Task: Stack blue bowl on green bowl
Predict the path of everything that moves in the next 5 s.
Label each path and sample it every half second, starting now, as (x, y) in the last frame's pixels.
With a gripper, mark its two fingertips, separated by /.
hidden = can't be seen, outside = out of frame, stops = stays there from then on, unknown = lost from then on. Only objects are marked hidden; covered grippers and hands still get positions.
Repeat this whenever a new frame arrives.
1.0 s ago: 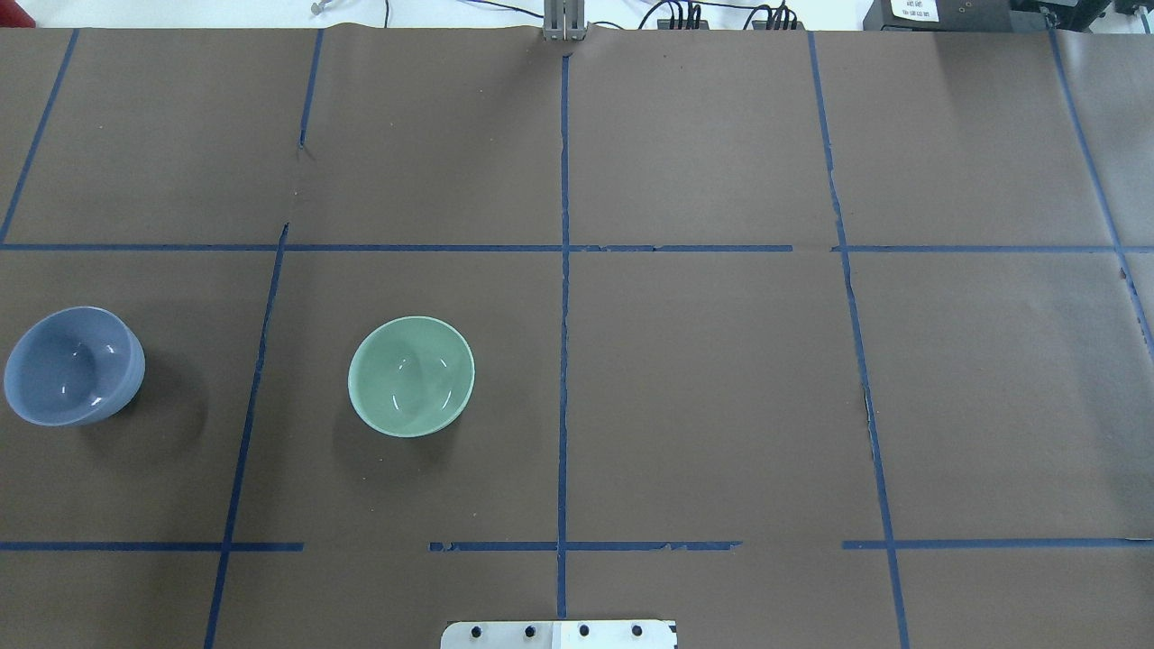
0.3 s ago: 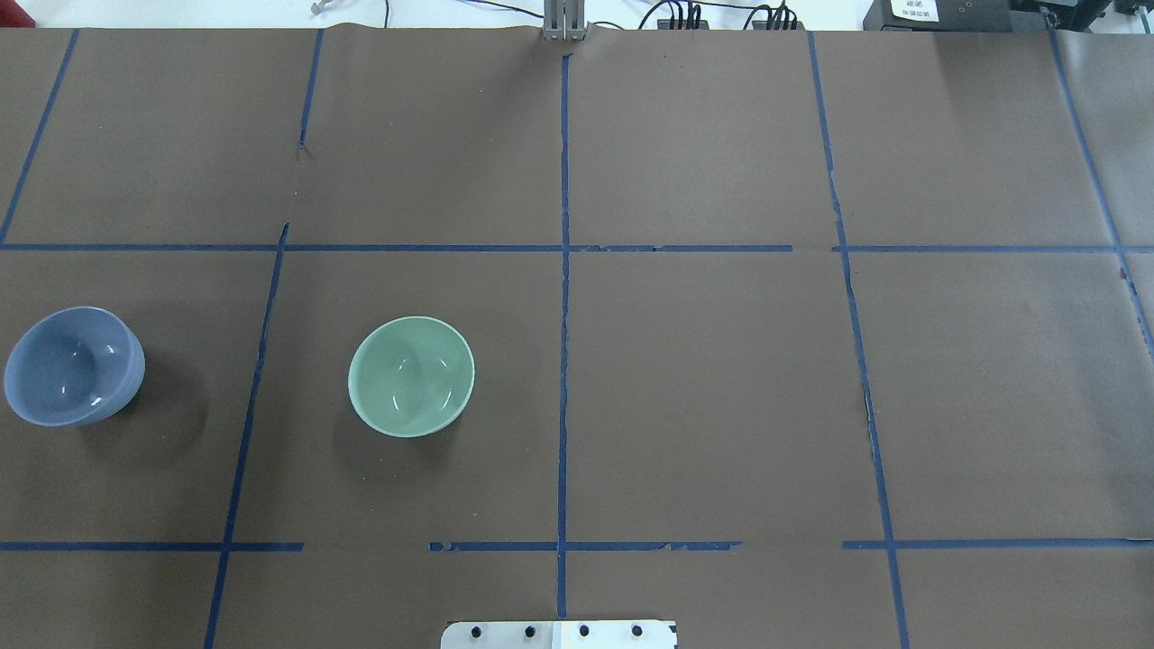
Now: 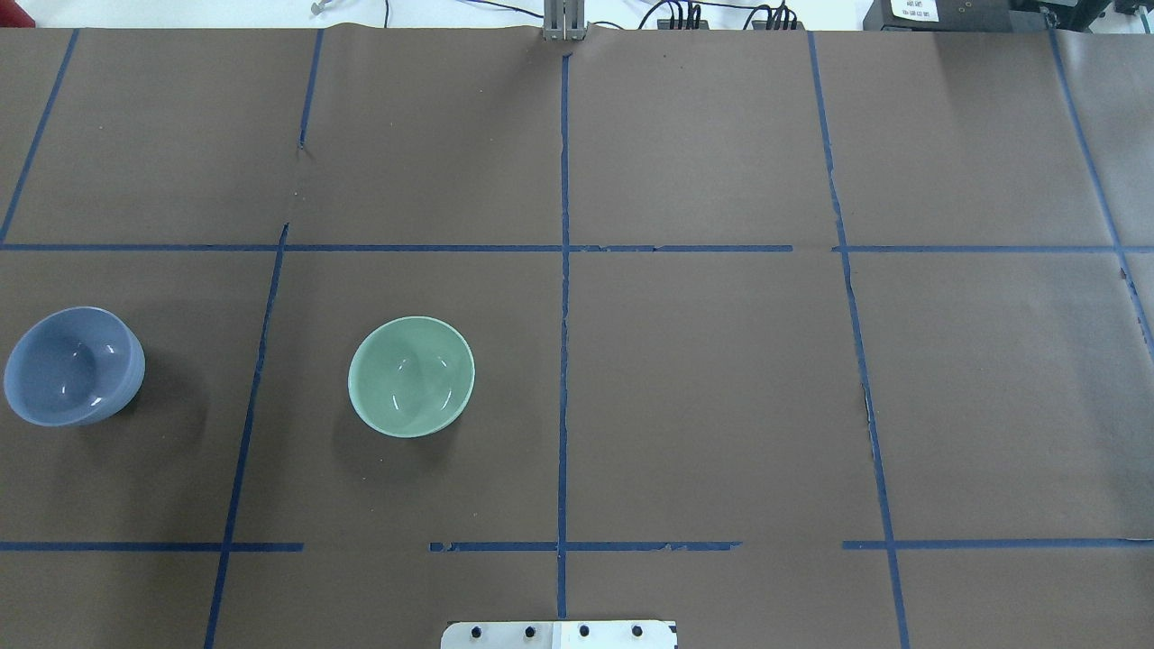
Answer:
blue bowl: (74, 366) (74, 366) (75, 365) (93, 345) (112, 325) (190, 310) (335, 334) (402, 353) (407, 373) stops
robot's left gripper: outside outside outside/(36, 346) (15, 347)/(17, 348) (27, 328)/(30, 328) (122, 308)/(125, 307) (300, 352)/(302, 351) (333, 368)/(336, 367) (339, 387)/(342, 386) (320, 389)/(358, 378) (198, 312)/(272, 309)

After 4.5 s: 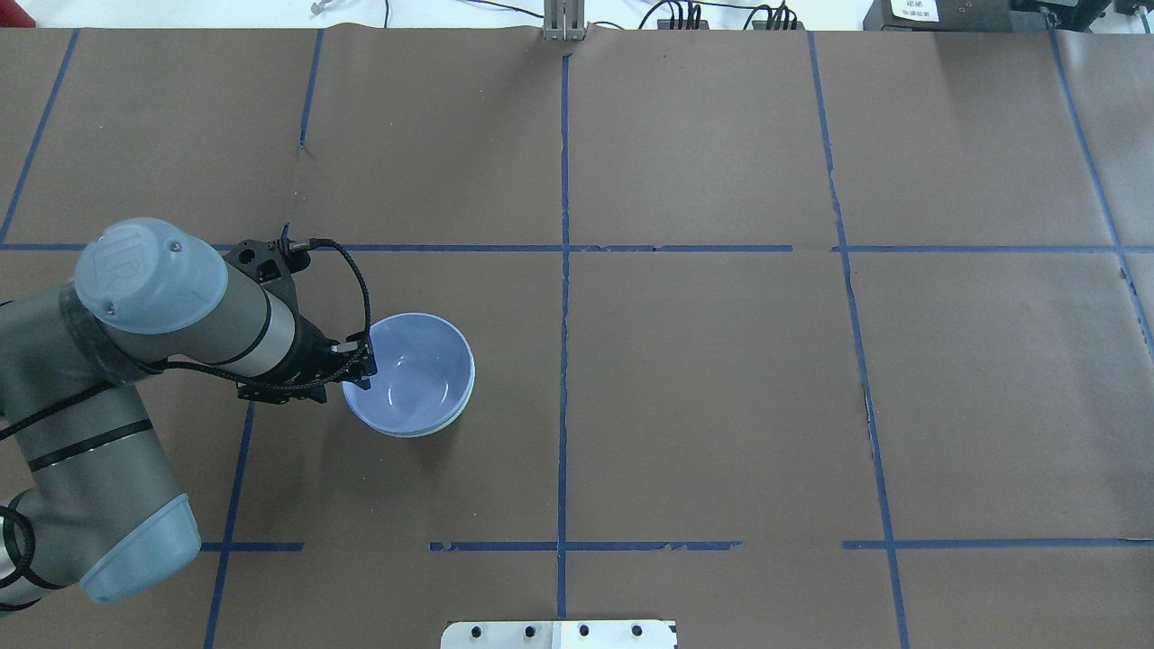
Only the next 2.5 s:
robot's left gripper: (321, 389)/(358, 379) (207, 316)/(282, 312) outside outside outside outside

